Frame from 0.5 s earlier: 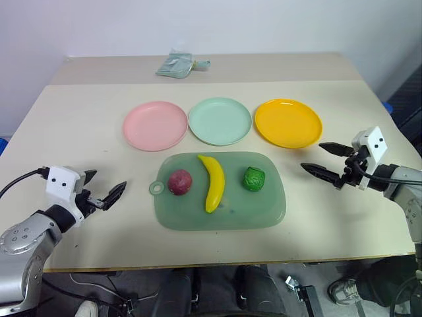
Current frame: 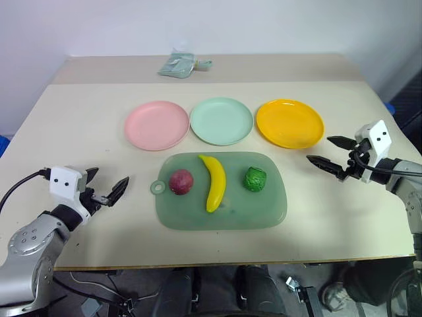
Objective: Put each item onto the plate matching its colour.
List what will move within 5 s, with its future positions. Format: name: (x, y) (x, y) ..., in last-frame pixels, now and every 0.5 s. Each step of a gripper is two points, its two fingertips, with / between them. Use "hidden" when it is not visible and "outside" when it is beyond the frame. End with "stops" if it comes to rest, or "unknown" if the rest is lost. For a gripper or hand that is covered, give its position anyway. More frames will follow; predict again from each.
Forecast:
dark red round fruit: (181, 182) (181, 182) (182, 182) (181, 177) (170, 156) (159, 135) (154, 128) (154, 128) (152, 129) (148, 130) (148, 130)
yellow banana: (216, 182) (217, 182) (217, 182) (218, 182) (218, 182) (219, 182) (219, 182) (219, 182) (216, 182) (218, 182) (234, 149)
left gripper: (99, 168)/(129, 176) (123, 161)/(149, 174) (147, 154)/(168, 172) (171, 151)/(188, 173) (162, 139)/(178, 156) (152, 127)/(168, 138) (138, 124)/(162, 135) (127, 129)/(153, 147) (150, 173)/(168, 196) (148, 174)/(167, 197) (152, 174)/(171, 197)
right gripper: (326, 137)/(306, 156) (319, 144)/(300, 163) (311, 151)/(293, 171) (299, 159)/(283, 183) (282, 156)/(266, 182) (265, 153)/(249, 181) (256, 150)/(240, 178) (251, 146)/(234, 173) (225, 142)/(203, 160) (209, 161)/(204, 176) (225, 126)/(222, 140)

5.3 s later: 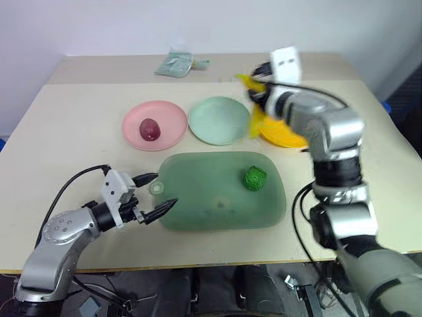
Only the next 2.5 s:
yellow banana: (258, 103) (268, 113) (278, 123) stops
green toy cabbage: (255, 178) (254, 178) (253, 178) (253, 175) (225, 129) (218, 122)
left gripper: (159, 174)/(178, 199) (168, 174)/(186, 200) (177, 174)/(195, 201) (180, 175)/(197, 202) (163, 160)/(185, 180) (133, 159)/(161, 172)
right gripper: (253, 77)/(249, 92) (252, 111)/(246, 132) (252, 144)/(244, 172) (253, 159)/(246, 179) (222, 118)/(216, 130) (233, 103)/(217, 121)

